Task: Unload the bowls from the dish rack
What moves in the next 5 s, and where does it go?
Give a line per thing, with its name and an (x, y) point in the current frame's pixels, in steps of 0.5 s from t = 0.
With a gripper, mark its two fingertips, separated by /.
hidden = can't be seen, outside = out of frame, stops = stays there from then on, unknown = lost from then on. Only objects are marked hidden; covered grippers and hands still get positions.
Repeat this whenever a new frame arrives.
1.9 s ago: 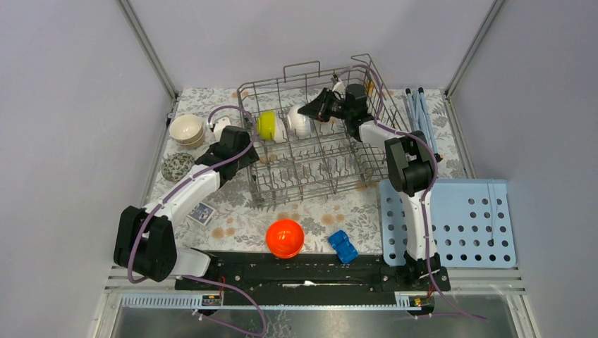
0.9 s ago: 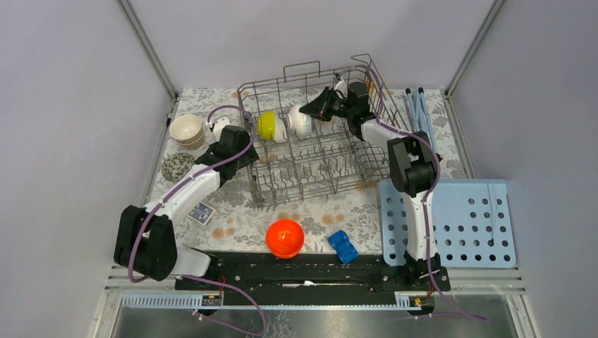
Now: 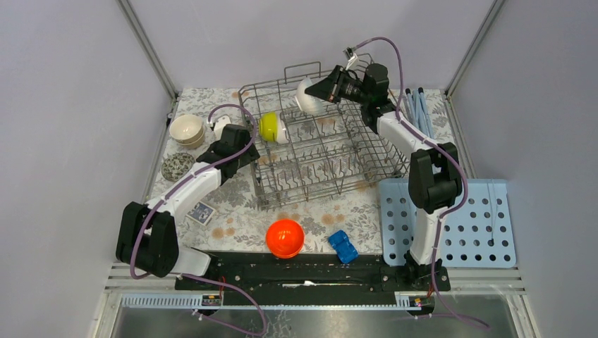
large white bowl: (308, 97) (305, 89) (278, 127) (293, 178) (326, 202) (321, 222) (320, 222) (318, 224) (314, 224) (300, 209) (256, 166)
robot's left gripper: (236, 161)/(253, 152) (227, 157)/(248, 146) (212, 148)/(234, 134) (221, 157)/(242, 150) (243, 167)/(262, 169) (275, 181)/(297, 193) (288, 194)/(307, 208) (295, 203)/(307, 213) (303, 212)/(303, 212) (290, 202)/(290, 202) (233, 163)/(233, 163)
robot's right gripper: (306, 90)/(306, 90) (298, 87)/(299, 87) (272, 136)/(272, 135) (284, 201)/(284, 199) (315, 229)/(316, 227) (317, 243)/(317, 242) (314, 246)/(314, 244) (314, 248)/(314, 246) (309, 250)/(309, 244) (296, 256)/(307, 221) (284, 204)/(313, 177)

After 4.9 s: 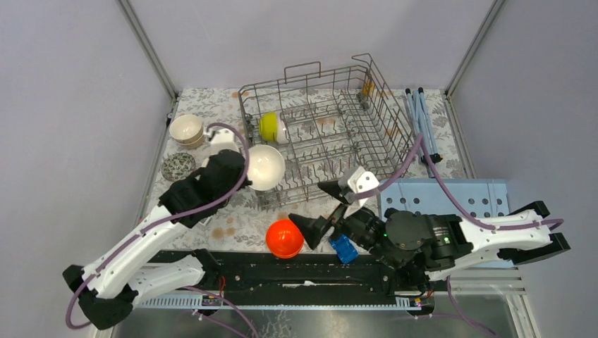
large white bowl: (263, 167) (204, 155) (211, 158) (215, 161) stops
robot's left gripper: (244, 167)/(244, 167) (188, 168)/(188, 168) (199, 173)/(199, 173) (203, 177)/(203, 177) (207, 177)/(207, 177) (209, 176)/(212, 171) (205, 178)/(213, 165) (203, 173)/(207, 166) (204, 173)/(206, 170) (203, 175)/(209, 167) (203, 151)/(219, 131)
robot's right gripper: (287, 213)/(314, 184) (295, 184)/(323, 168) (304, 201)/(330, 188) (311, 202)/(337, 190) (312, 204)/(338, 193) (313, 204)/(339, 193) (314, 203)/(339, 192) (315, 204)/(341, 193) (316, 204)/(342, 193) (317, 204)/(342, 193) (298, 174)/(326, 164)

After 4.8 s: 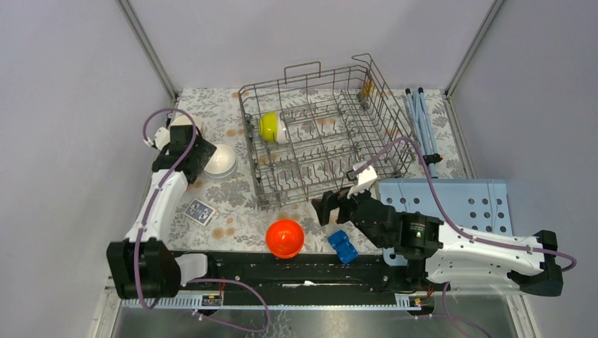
robot's left gripper: (196, 172)/(210, 151) (230, 143)/(249, 131) (239, 160)/(256, 148) (240, 162)/(257, 150) (241, 163)/(257, 151) stops
robot's right gripper: (313, 200)/(340, 188) (290, 134)/(315, 130) (284, 110)/(296, 110) (278, 117)/(286, 118) (278, 123)/(284, 124) (277, 124)/(282, 125) (276, 125)/(278, 126) (280, 125)/(280, 125) (285, 126)/(285, 126) (289, 120)/(289, 120) (289, 118)/(289, 118)

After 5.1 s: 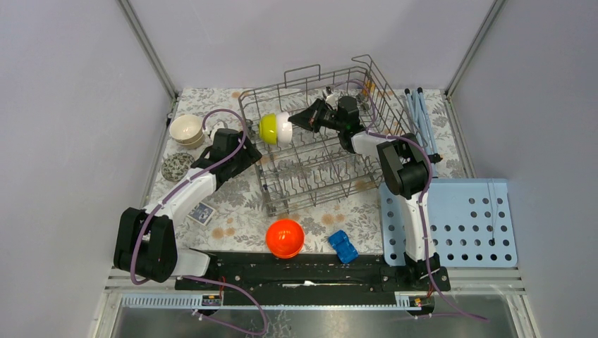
small white bowl: (284, 128) (286, 129) (286, 116) (290, 113) (281, 129) (297, 178) (329, 192) (319, 213) (318, 215) (317, 216) (304, 200)
robot's left gripper: (244, 165)/(259, 154) (244, 165)/(259, 154) (244, 165)/(259, 154) (242, 165)/(257, 153) (226, 151)/(246, 137) (225, 149)/(246, 137) (250, 153)/(271, 150) (282, 159)/(308, 169) (288, 181)/(311, 199) (291, 194)/(303, 205) (302, 200)/(302, 200)
robot's right gripper: (289, 118)/(289, 118) (291, 122)/(291, 122) (291, 110)/(291, 110) (294, 111)/(294, 111) (282, 131)/(282, 131) (293, 191)/(293, 191) (322, 208)/(322, 208) (318, 235)/(318, 235) (318, 236)/(318, 236) (317, 236)/(317, 236) (314, 238)/(314, 233)

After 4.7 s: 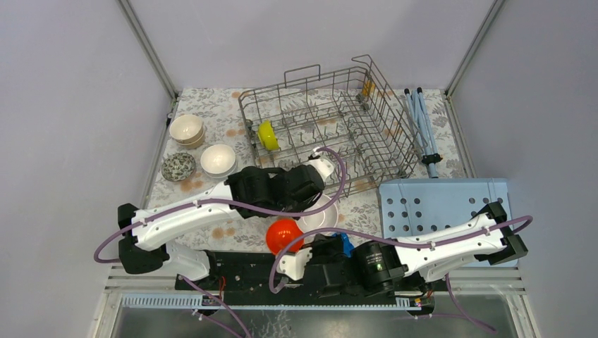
small white bowl: (317, 216) (298, 192) (274, 174) (233, 177) (234, 196) (236, 210) stops
robot's left gripper: (296, 198)/(302, 204) (299, 197)/(299, 197) (241, 158)/(241, 158) (214, 183)/(214, 183) (218, 211)/(218, 211) (224, 222)/(224, 222) (226, 223)/(226, 223) (225, 225)/(228, 222) (219, 227)/(233, 207) (225, 182)/(247, 167) (239, 169)/(259, 156)
robot's right gripper: (317, 235)/(317, 235) (313, 251)/(315, 221) (296, 242)/(315, 207) (299, 206)/(326, 183) (301, 206)/(329, 189) (297, 207)/(324, 192) (294, 210)/(321, 195) (290, 216)/(315, 200) (286, 210)/(313, 194) (282, 131)/(305, 128) (273, 120)/(284, 122)

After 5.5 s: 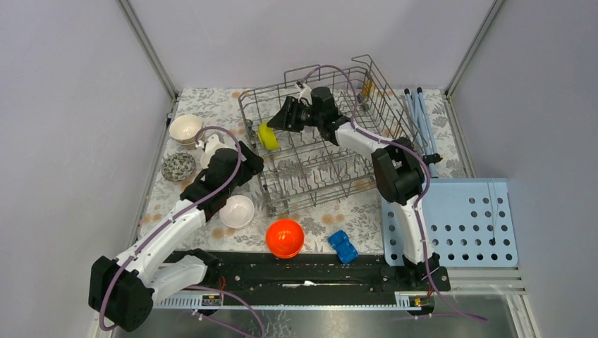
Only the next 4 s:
yellow-green bowl: (268, 135) (268, 135) (269, 135) (270, 135) (270, 130) (272, 123) (286, 134) (305, 160) (324, 187)
robot's left gripper: (243, 171)/(261, 159) (245, 174)/(260, 162) (247, 174)/(262, 162) (249, 174)/(261, 163) (249, 173)/(261, 162) (247, 172)/(259, 161) (236, 166)/(248, 153) (213, 160)/(232, 142) (224, 153)/(245, 147)
robot's right gripper: (267, 125)/(275, 127) (263, 130)/(267, 132) (264, 132)/(264, 132) (269, 130)/(269, 130) (272, 121)/(272, 121) (275, 116)/(275, 116) (282, 98)/(282, 98) (292, 121)/(292, 121) (312, 208)/(312, 208)

